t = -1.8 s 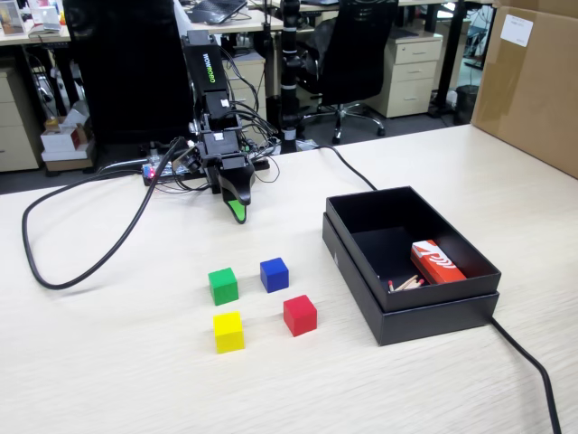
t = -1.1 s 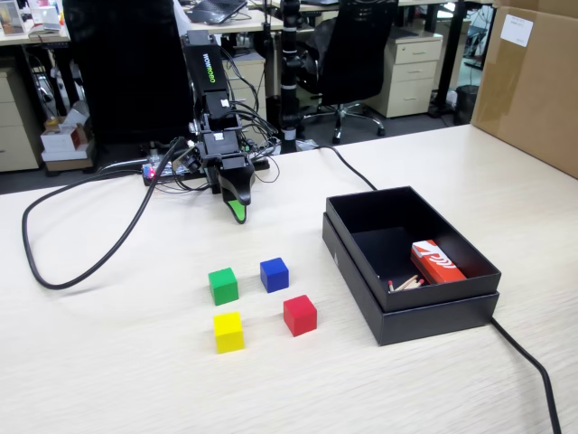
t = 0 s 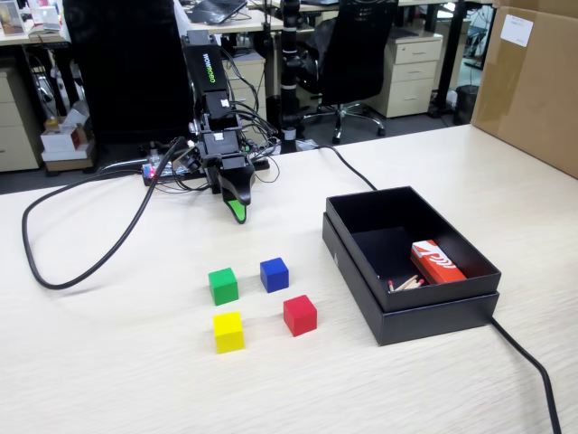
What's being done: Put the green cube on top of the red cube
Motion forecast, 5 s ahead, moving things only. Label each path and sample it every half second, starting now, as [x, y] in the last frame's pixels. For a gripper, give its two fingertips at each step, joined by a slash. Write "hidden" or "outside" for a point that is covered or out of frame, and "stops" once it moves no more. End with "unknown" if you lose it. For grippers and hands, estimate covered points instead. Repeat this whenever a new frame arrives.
green cube: [223, 286] [223, 286] [223, 286] [223, 286] [223, 286] [223, 286] [223, 286] [223, 286] [223, 286] [230, 277] [244, 252]
black robot gripper: [247, 203]/[242, 222] [247, 203]/[242, 222] [246, 204]/[241, 222] [245, 205]/[241, 222] [243, 209]/[238, 221] [243, 189]/[237, 201] [227, 229]/[223, 231] [219, 267]/[217, 261] [225, 294]/[222, 281] [233, 292]/[228, 273] [245, 267]/[241, 248]

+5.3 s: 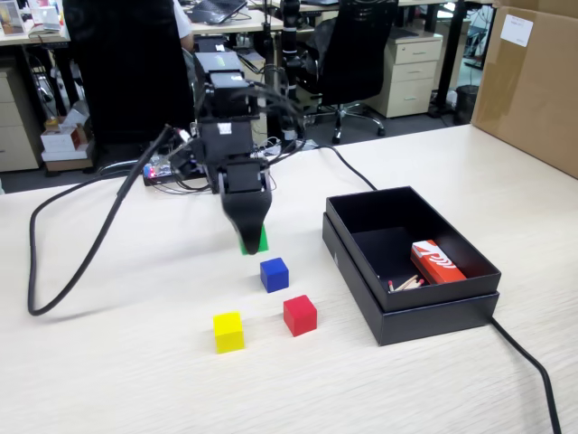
green cube: [253, 237] [275, 261] [296, 286] [299, 290] [302, 294] stops
black robot gripper: [252, 252]/[249, 233] [275, 277]/[271, 257] [297, 301]/[293, 280] [301, 304]/[294, 284] [304, 308]/[296, 287] [293, 284]/[285, 268] [273, 241]/[266, 235] [252, 198]/[246, 202] [245, 201]/[238, 208] [252, 203]/[245, 222] [253, 200]/[245, 223]

